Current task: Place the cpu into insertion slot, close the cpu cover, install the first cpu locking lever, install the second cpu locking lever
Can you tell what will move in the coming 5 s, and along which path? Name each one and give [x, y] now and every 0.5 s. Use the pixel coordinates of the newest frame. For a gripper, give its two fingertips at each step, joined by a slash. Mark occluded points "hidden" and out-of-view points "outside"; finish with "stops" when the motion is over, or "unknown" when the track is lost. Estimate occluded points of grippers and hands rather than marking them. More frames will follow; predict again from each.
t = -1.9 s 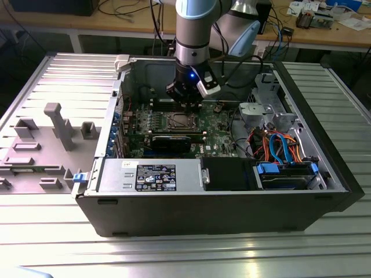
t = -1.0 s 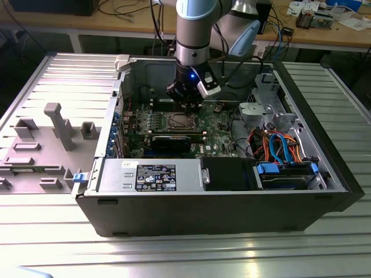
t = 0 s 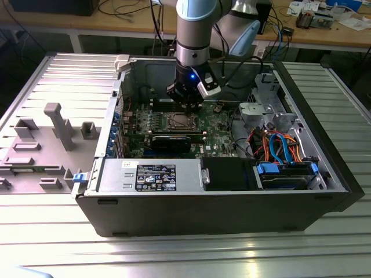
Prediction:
gripper: [188, 112]/[187, 112] [188, 111]/[187, 111] [188, 110]/[188, 110] [188, 111]/[188, 111] [188, 112]/[188, 112] [188, 112]/[188, 112] [188, 113]/[188, 113] [188, 115]/[188, 115] [188, 117]/[188, 117] stops

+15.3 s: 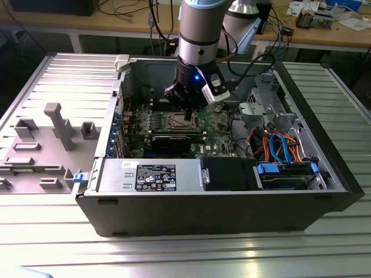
gripper: [188, 118]/[188, 118] [188, 117]/[188, 117] [188, 119]/[188, 119] [188, 119]/[188, 119] [188, 119]/[188, 119] [188, 119]/[188, 119] [186, 121]/[186, 121] [184, 122]/[184, 122] [181, 123]/[181, 123] [178, 124]/[178, 124] [178, 124]/[177, 124]

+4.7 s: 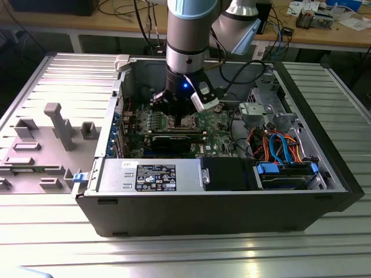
gripper: [178, 124]/[177, 124] [178, 124]/[177, 124] [177, 124]/[177, 124] [175, 124]/[175, 124] [173, 126]/[173, 126] [172, 126]/[171, 126] stops

